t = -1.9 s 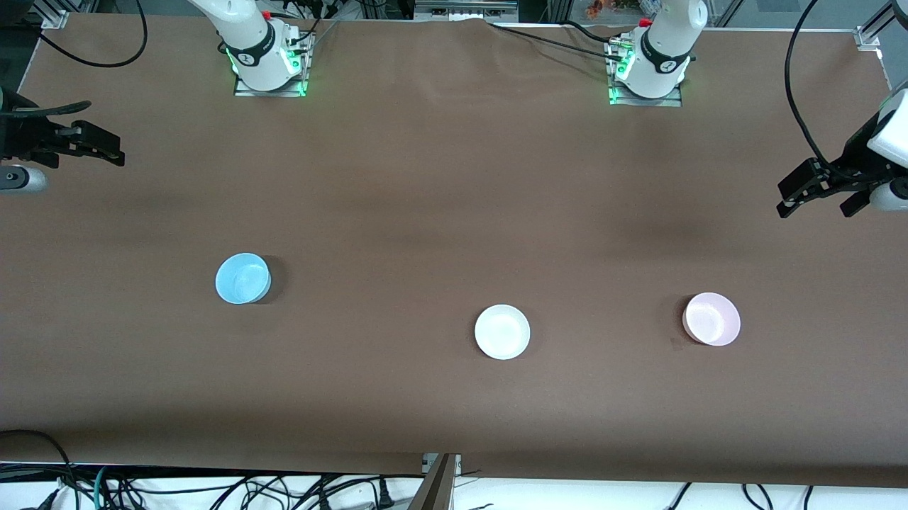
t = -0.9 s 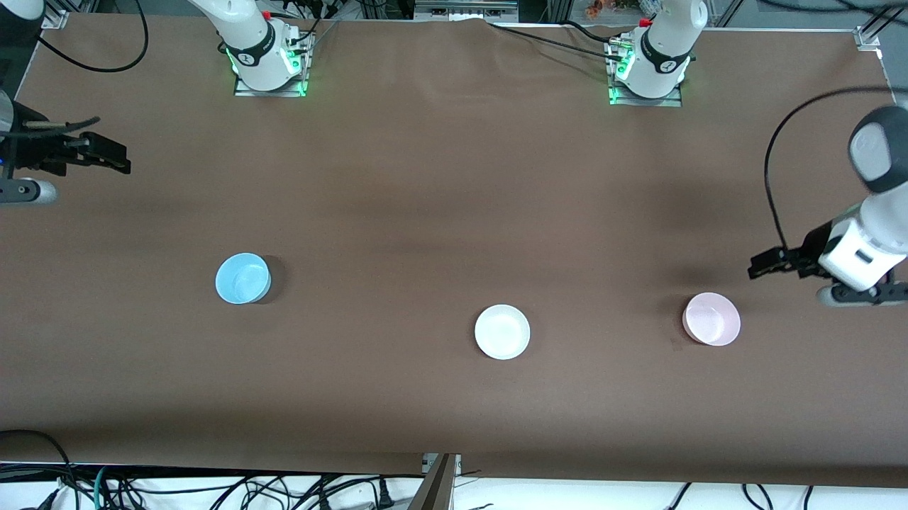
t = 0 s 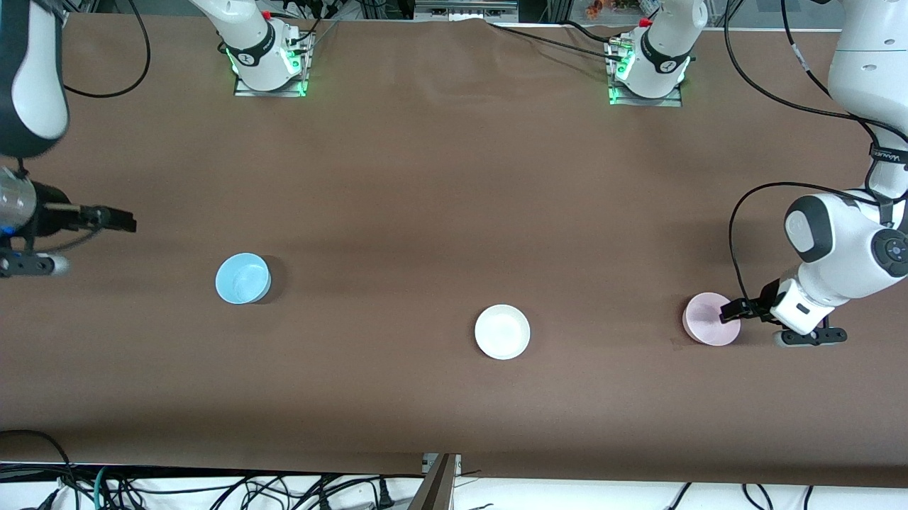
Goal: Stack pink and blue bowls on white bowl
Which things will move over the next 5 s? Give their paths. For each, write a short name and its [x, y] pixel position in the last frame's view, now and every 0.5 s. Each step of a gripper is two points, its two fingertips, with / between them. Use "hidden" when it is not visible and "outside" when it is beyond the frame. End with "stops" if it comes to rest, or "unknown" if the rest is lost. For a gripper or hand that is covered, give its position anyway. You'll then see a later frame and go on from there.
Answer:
pink bowl: [711, 319] [711, 319] [711, 319] [709, 320] [680, 324] [608, 325] [545, 314] [514, 318] [509, 328] [508, 334] [505, 334]
blue bowl: [243, 279] [243, 279] [243, 279] [243, 279] [243, 279] [244, 282] [254, 287] [281, 285] [319, 282] [358, 279] [377, 282]
robot's left gripper: [724, 320]/[761, 318] [722, 318]/[759, 316] [724, 316]/[744, 314] [733, 317]/[735, 317] [706, 323]/[707, 323] [620, 315]/[621, 314] [556, 299]/[557, 298] [528, 303]/[529, 302] [523, 316]/[523, 315] stops
robot's right gripper: [79, 225]/[132, 227] [132, 272]/[178, 272] [180, 302]/[221, 300] [195, 296]/[233, 295] [200, 292]/[237, 291] [218, 290]/[227, 290] [225, 289]/[226, 289] [253, 289]/[254, 289] [300, 286]/[301, 286] [331, 279]/[332, 279] [351, 281]/[352, 281]

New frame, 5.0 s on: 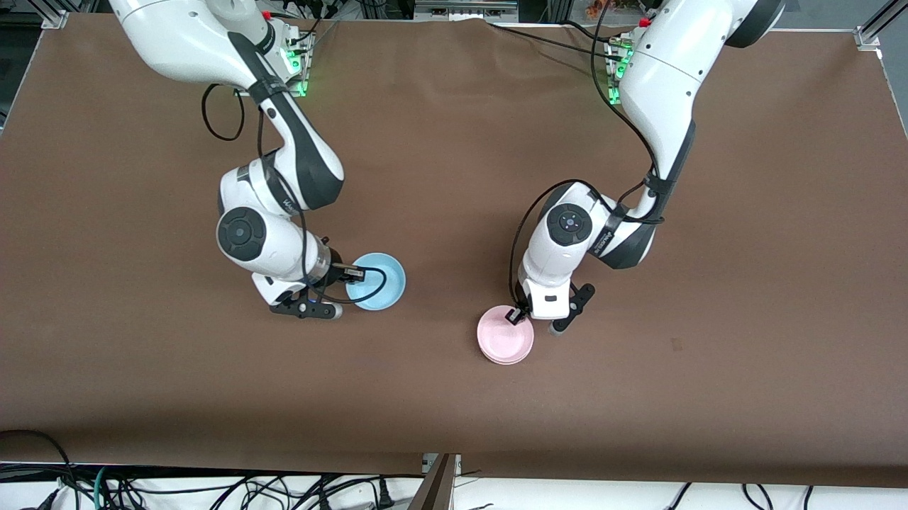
blue bowl: [376, 282] [403, 288] [410, 290] [433, 298] [467, 309] [480, 316] [492, 323] [499, 330] [502, 337] stops
robot's left gripper: [518, 318]/[519, 317] [519, 319]/[520, 318] [514, 331]/[527, 316] [530, 342]/[551, 315] [622, 350]/[649, 322] [758, 295]/[797, 280] [787, 217]/[833, 209] [799, 189]/[854, 180] [800, 193]/[857, 185] stops
robot's right gripper: [349, 280]/[351, 280] [377, 284]/[378, 284] [383, 285]/[384, 286] [409, 290]/[410, 290] [451, 309]/[452, 310] [475, 316]/[476, 316] [478, 321]/[479, 321] [475, 318]/[484, 321] [451, 308]/[485, 317] [351, 306]/[394, 298] [212, 273]/[260, 259]

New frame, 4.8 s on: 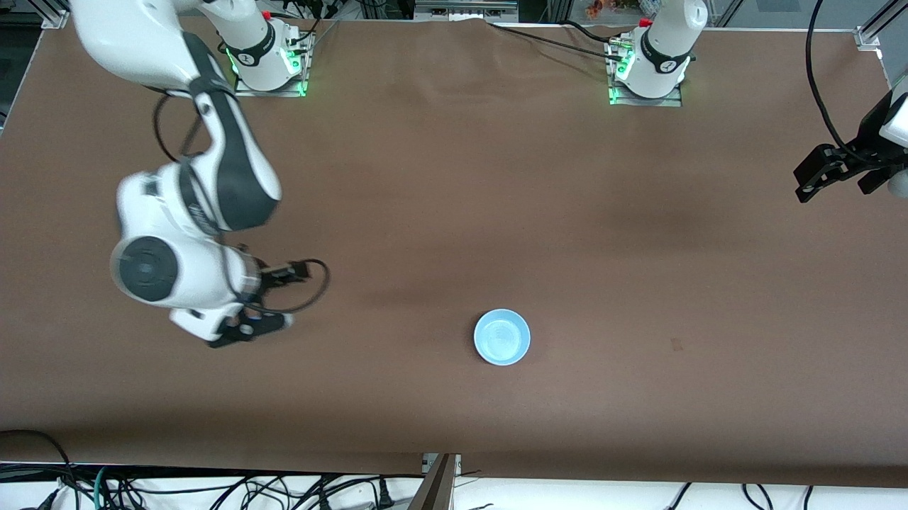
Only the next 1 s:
robot's right gripper: [255, 291]/[300, 278] [113, 232]/[169, 223] [43, 167]/[107, 161]

